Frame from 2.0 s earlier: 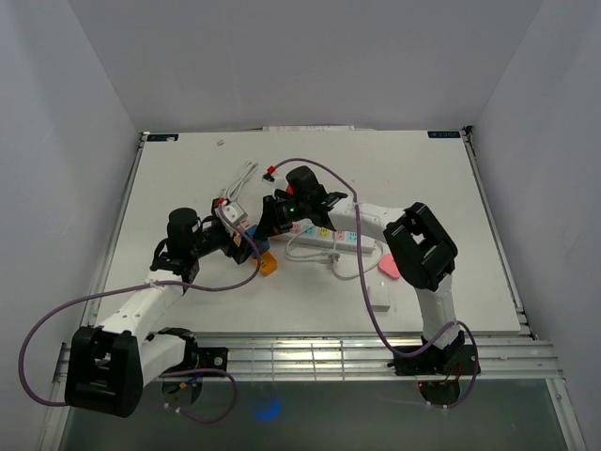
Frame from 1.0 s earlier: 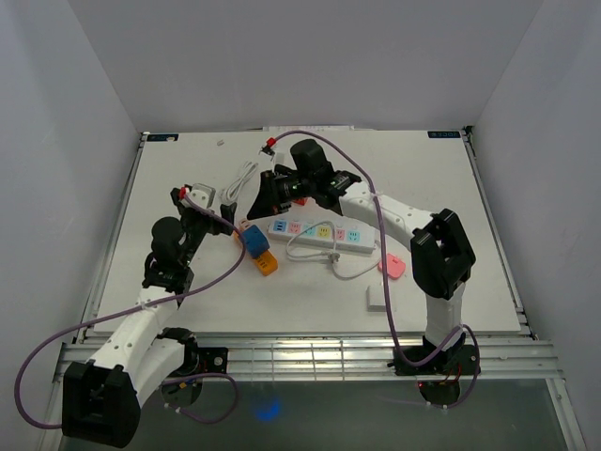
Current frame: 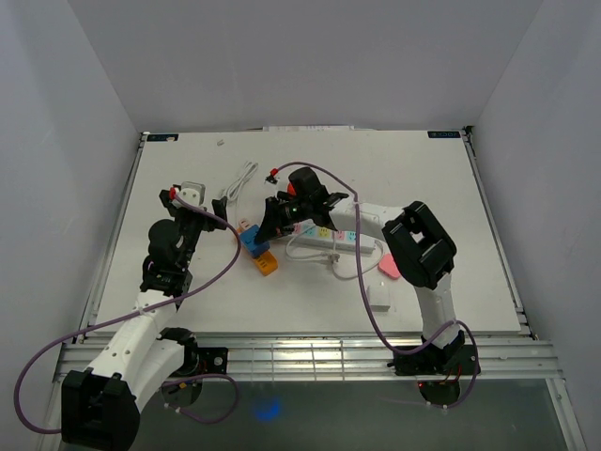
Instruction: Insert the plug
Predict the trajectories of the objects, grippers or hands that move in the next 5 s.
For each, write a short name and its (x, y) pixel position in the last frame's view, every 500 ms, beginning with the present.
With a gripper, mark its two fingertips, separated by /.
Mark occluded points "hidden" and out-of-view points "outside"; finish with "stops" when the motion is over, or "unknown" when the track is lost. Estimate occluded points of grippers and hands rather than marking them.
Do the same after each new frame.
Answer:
blue cube adapter: (254, 241) (254, 241) (255, 241) (260, 242) (262, 244) (263, 244) (263, 244) (261, 245) (249, 243) (221, 238) (203, 241)
orange power strip: (256, 248) (256, 248) (255, 249) (247, 252) (248, 252) (248, 252) (248, 252) (246, 252) (234, 250) (214, 245) (206, 246)
robot's left gripper: (192, 189)/(225, 196) (194, 189)/(227, 197) (195, 189)/(228, 197) (197, 190)/(229, 198) (204, 192)/(235, 200) (215, 202)/(242, 193) (218, 240)/(240, 225) (212, 236)/(233, 221) (205, 221)/(228, 205) (183, 219)/(211, 204) (173, 223)/(202, 208)
robot's right gripper: (256, 240)/(256, 240) (254, 225)/(254, 225) (250, 208)/(250, 208) (268, 230)/(268, 230) (266, 203)/(266, 203) (273, 227)/(291, 222) (264, 239)/(282, 241) (258, 247)/(275, 252) (245, 251)/(264, 255) (211, 225)/(231, 222) (195, 233)/(213, 229)

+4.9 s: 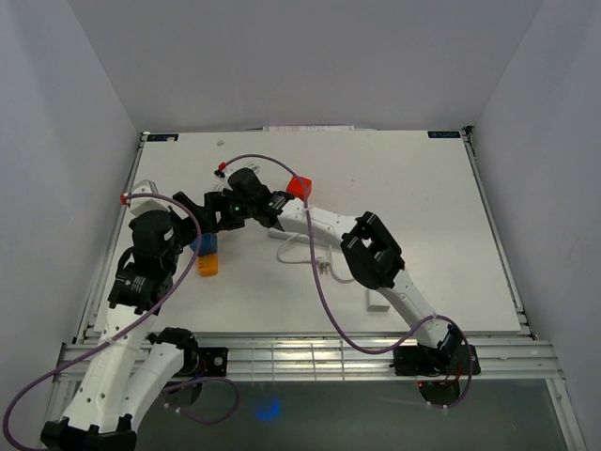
blue cube adapter: (204, 241) (202, 241) hidden hidden (195, 229) hidden hidden hidden hidden hidden hidden
orange power strip: (207, 246) (205, 246) (205, 246) (202, 241) (200, 236) (200, 236) (200, 236) (200, 236) (200, 236) hidden hidden
white power strip: (321, 234) (321, 234) (321, 233) (321, 233) (315, 247) (302, 262) (302, 262) (302, 262) (301, 264) (300, 266) (303, 261)
robot's left gripper: (174, 223)/(203, 208) (191, 223)/(218, 210) (225, 244)/(246, 232) (228, 257)/(249, 244) (209, 247)/(229, 231) (227, 239)/(248, 227) (226, 238)/(248, 226) (226, 239)/(248, 227) (231, 242)/(253, 231) (238, 246)/(258, 234) (237, 246)/(257, 234)
robot's right gripper: (198, 232)/(215, 229) (228, 215)/(247, 212) (304, 184)/(324, 186) (312, 195)/(334, 196) (302, 232)/(322, 232) (298, 241)/(317, 237) (297, 256)/(312, 250) (292, 278)/(294, 277) (286, 318)/(286, 317) (288, 308)/(306, 294) (316, 291)/(337, 283)

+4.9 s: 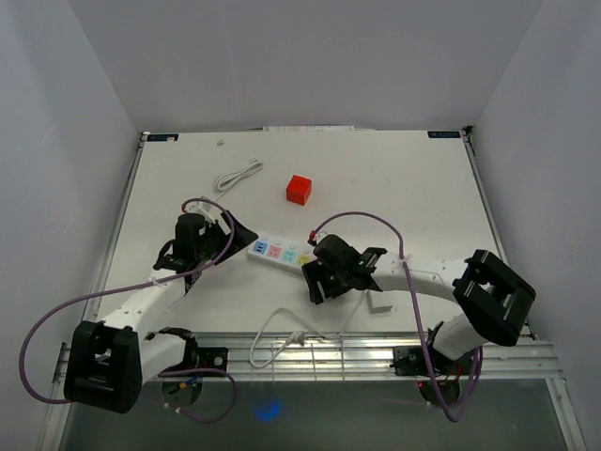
red cube adapter: (299, 190) (299, 190) (299, 190) (299, 190) (298, 190) (298, 190) (298, 196) (312, 206) (322, 197) (327, 192) (326, 195)
robot's left gripper: (237, 248)/(256, 235) (236, 227)/(257, 214) (257, 201)/(282, 194) (273, 189)/(299, 188) (282, 177)/(308, 178) (286, 184)/(310, 188) (289, 193)/(308, 194) (307, 202)/(321, 192) (312, 204)/(323, 187) (324, 200)/(332, 180) (323, 207)/(330, 187)
robot's right gripper: (312, 298)/(332, 288) (321, 262)/(343, 254) (329, 242)/(353, 234) (334, 241)/(362, 232) (333, 243)/(359, 234) (332, 240)/(359, 231) (332, 242)/(357, 232) (328, 232)/(351, 231) (328, 210)/(352, 213) (322, 206)/(346, 210) (319, 201)/(343, 204)

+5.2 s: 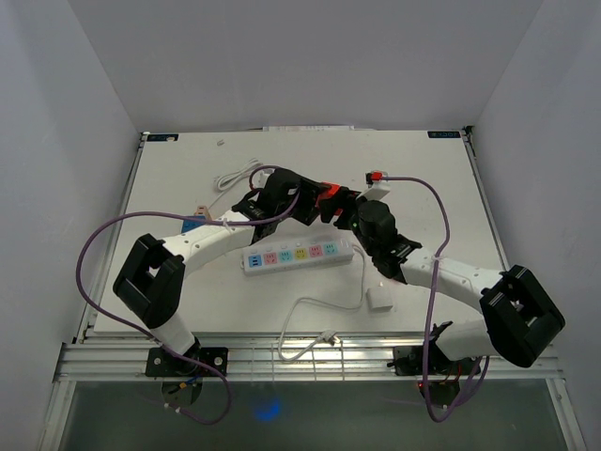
red cube adapter: (326, 196) (323, 199) (325, 206) (320, 215) (331, 241) stops
robot's left gripper: (323, 207)/(329, 187) (317, 209)/(324, 189) (296, 212)/(307, 185) (253, 211)/(268, 186) (247, 221)/(268, 204) (246, 224)/(269, 211) (246, 226)/(269, 214) (246, 230)/(268, 218) stops
robot's right gripper: (320, 200)/(341, 203) (318, 202)/(337, 204) (319, 207)/(339, 207) (311, 217)/(331, 212) (323, 245)/(344, 239) (324, 242)/(344, 236) (324, 242)/(344, 238) stops

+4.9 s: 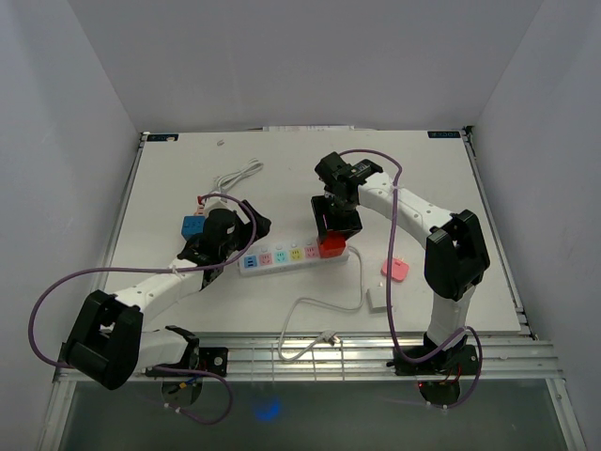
white power strip: (293, 256) (293, 257) (293, 259) (293, 259) (295, 259) (295, 260) (296, 258) (298, 251) (305, 241) (310, 235) (311, 233)
red cube adapter: (332, 243) (331, 243) (329, 245) (330, 245) (329, 246) (329, 246) (329, 244) (331, 238) (338, 230) (343, 224) (344, 223)
robot's left gripper: (246, 233)/(268, 221) (247, 239)/(269, 227) (250, 244)/(271, 231) (250, 243)/(271, 231) (250, 243)/(271, 231) (249, 244)/(271, 232) (249, 245)/(270, 233) (245, 244)/(268, 231) (239, 227)/(263, 214) (237, 227)/(261, 215) (233, 227)/(257, 215)
robot's right gripper: (321, 243)/(341, 240) (321, 243)/(342, 240) (319, 244)/(339, 241) (320, 245)/(341, 242) (319, 247)/(340, 243) (318, 247)/(339, 243) (318, 246)/(338, 242) (318, 243)/(338, 239) (331, 226)/(351, 224) (335, 211)/(364, 207) (361, 216)/(392, 216)

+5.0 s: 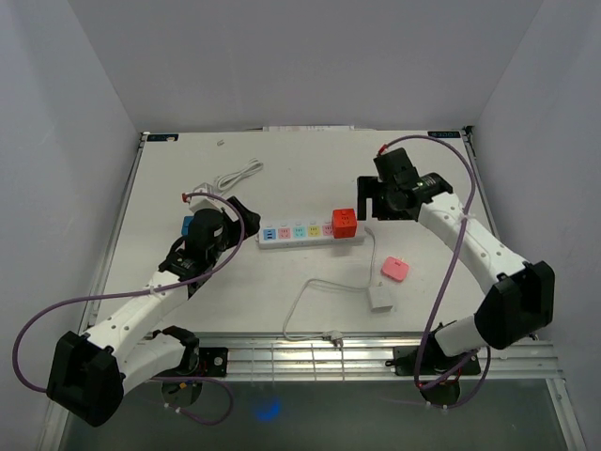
white square plug adapter: (379, 299) (379, 299) (379, 299) (379, 299) hidden hidden hidden (328, 262) (326, 261) (324, 262) (319, 269)
robot's left gripper: (233, 227)/(257, 215) (245, 237)/(268, 230) (251, 237)/(273, 233) (252, 238)/(274, 235) (258, 240)/(280, 236) (295, 243)/(314, 237) (312, 255)/(330, 247) (316, 262)/(334, 251) (324, 265)/(336, 257) (330, 262)/(336, 258) (320, 266)/(326, 260)
robot's right gripper: (361, 217)/(392, 216) (371, 267)/(402, 270) (359, 292)/(389, 295) (367, 300)/(394, 302) (369, 301)/(390, 302) (348, 282)/(368, 279) (330, 276)/(347, 272) (324, 271)/(341, 266) (324, 270)/(342, 264) (323, 270)/(342, 264) (318, 262)/(344, 253)

